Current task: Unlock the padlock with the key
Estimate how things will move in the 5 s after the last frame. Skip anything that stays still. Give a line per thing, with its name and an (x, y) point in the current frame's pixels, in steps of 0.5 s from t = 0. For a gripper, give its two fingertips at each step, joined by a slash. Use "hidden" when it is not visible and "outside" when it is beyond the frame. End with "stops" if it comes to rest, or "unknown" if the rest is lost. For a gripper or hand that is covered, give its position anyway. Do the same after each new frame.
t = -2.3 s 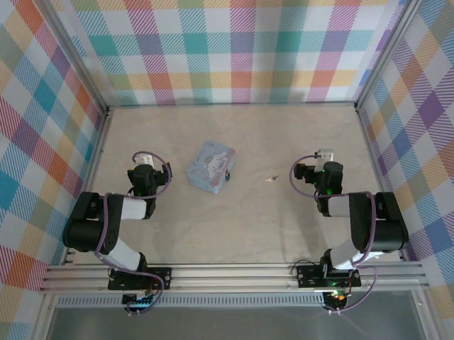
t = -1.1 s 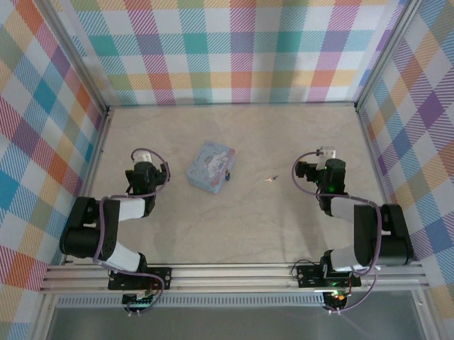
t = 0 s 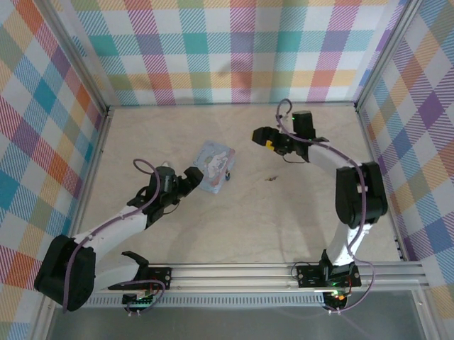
light blue tin box: (211, 166) (211, 166) (220, 168) (228, 168) (231, 165) stops
small blue padlock: (228, 176) (228, 176) (228, 183) (229, 186) (230, 183) stops
robot's left gripper: (185, 188)/(200, 174) (194, 182)/(209, 168) (198, 172)/(213, 158) (206, 166)/(220, 154) (209, 161)/(223, 149) (205, 162)/(220, 149) (196, 165)/(213, 154) (209, 187)/(229, 180) (206, 194)/(227, 187) stops
robot's right gripper: (252, 138)/(264, 144) (226, 138)/(237, 143) (227, 150)/(237, 153) (239, 169)/(251, 172) (240, 162)/(253, 166) (242, 163)/(255, 166) (258, 162)/(273, 165) (269, 172)/(280, 175) (269, 176)/(277, 179) (272, 178)/(276, 179) (273, 175)/(273, 176)

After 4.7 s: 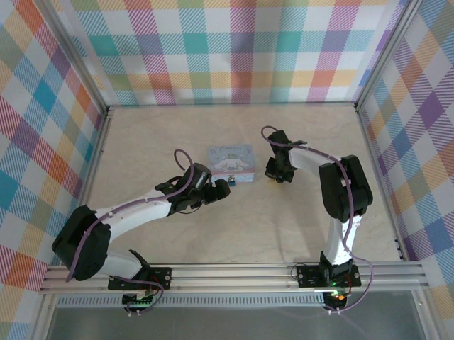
small silver keys on a ring: (272, 178) (271, 176) (268, 161) (262, 165) (259, 175) (257, 180) (254, 179) (252, 175) (241, 174) (239, 167) (242, 164)
robot's left gripper: (205, 198)/(226, 190) (205, 197)/(225, 190) (205, 180)/(226, 173) (218, 157)/(231, 150) (238, 161)/(247, 155) (256, 170)/(264, 164) (261, 166)/(262, 165) (259, 166)/(259, 166) (245, 163)/(245, 163) (242, 158)/(242, 158) (246, 153)/(247, 153)
robot's right gripper: (273, 178)/(275, 178) (274, 175)/(274, 175) (271, 157)/(271, 157) (263, 161)/(263, 161) (259, 171)/(260, 170) (256, 175)/(256, 174) (255, 177)/(255, 176) (254, 179)/(257, 172) (254, 171)/(262, 165) (250, 168)/(255, 167) (248, 163)/(249, 162)

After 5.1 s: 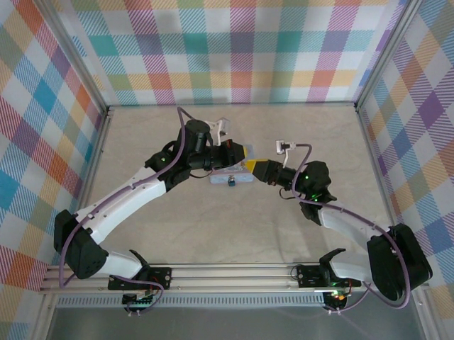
robot's left gripper: (247, 153)/(247, 153) (247, 154)/(247, 154) (245, 153)/(246, 153) (244, 152)/(244, 152) (241, 153)/(245, 151) (215, 158)/(229, 152) (213, 158)/(229, 149) (226, 156)/(235, 149) (229, 157)/(235, 151) (232, 155)/(232, 154) (228, 154)/(228, 153)
robot's right gripper: (246, 164)/(247, 162) (242, 164)/(242, 163) (241, 163)/(241, 163) (241, 163)/(242, 163) (242, 165)/(242, 165) (252, 156)/(253, 155) (245, 162)/(245, 162) (240, 160)/(240, 159) (236, 159)/(236, 159) (235, 159)/(236, 158) (233, 165)/(242, 156)

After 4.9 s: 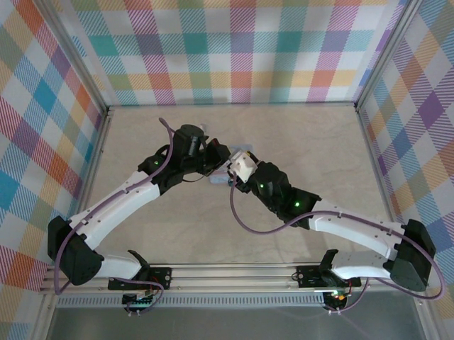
small silver keys on a ring: hidden (226, 160) (233, 159) (238, 157) (243, 158) (243, 158) (242, 158) stops
robot's left gripper: (230, 154)/(230, 154) (222, 153)/(223, 153) (229, 152)/(229, 152) (235, 150)/(235, 150) (239, 152)/(239, 152) (239, 152)/(239, 152) (238, 151)/(238, 151) (238, 150)/(238, 150) (237, 151)/(237, 151) (235, 152)/(237, 151) (232, 153)/(237, 152)
robot's right gripper: (232, 164)/(240, 155) (246, 168)/(258, 160) (246, 165)/(252, 164) (245, 155)/(247, 155) stops

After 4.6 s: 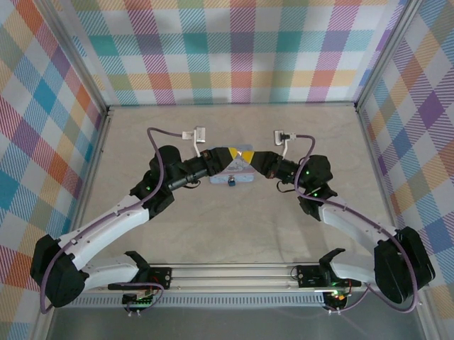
small silver keys on a ring: (239, 157) (239, 158) (239, 159) (238, 165) (236, 172) (234, 179) hidden hidden hidden hidden hidden
robot's left gripper: (233, 152)/(237, 151) (233, 153)/(238, 151) (237, 151)/(238, 151) (230, 155)/(237, 153) (215, 178)/(226, 175) (213, 189)/(230, 183) (215, 191)/(234, 185) (221, 189)/(239, 184) (220, 185)/(239, 182) (222, 186)/(241, 187) (225, 185)/(245, 190)
robot's right gripper: (244, 154)/(244, 154) (244, 156)/(244, 156) (244, 158)/(244, 158) (245, 162)/(245, 162) (254, 162)/(255, 162) (252, 138)/(252, 138) (239, 126)/(240, 126) (238, 131)/(239, 131) (241, 144)/(241, 144) stops

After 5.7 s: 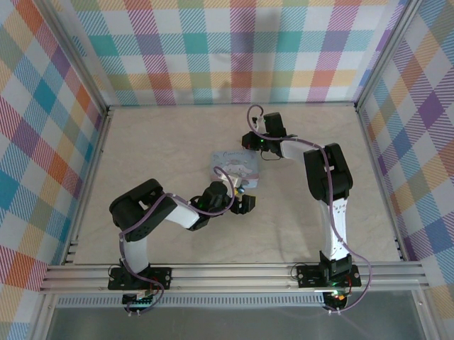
robot's left gripper: (239, 191)/(255, 197) (239, 189)/(252, 191) (239, 190)/(247, 190) (237, 190)/(243, 190) (238, 189)/(246, 190) (241, 188)/(249, 189) (240, 188)/(248, 189) (240, 189)/(248, 189) (239, 189)/(246, 189) (238, 189)/(240, 189) (236, 191)/(238, 191)
robot's right gripper: (241, 142)/(241, 142) (242, 142)/(242, 142) (242, 143)/(242, 143) (240, 144)/(240, 144) (240, 143)/(240, 143) (240, 144)/(240, 144) (250, 131)/(250, 131) (267, 154)/(268, 154) (260, 150)/(260, 150) stops

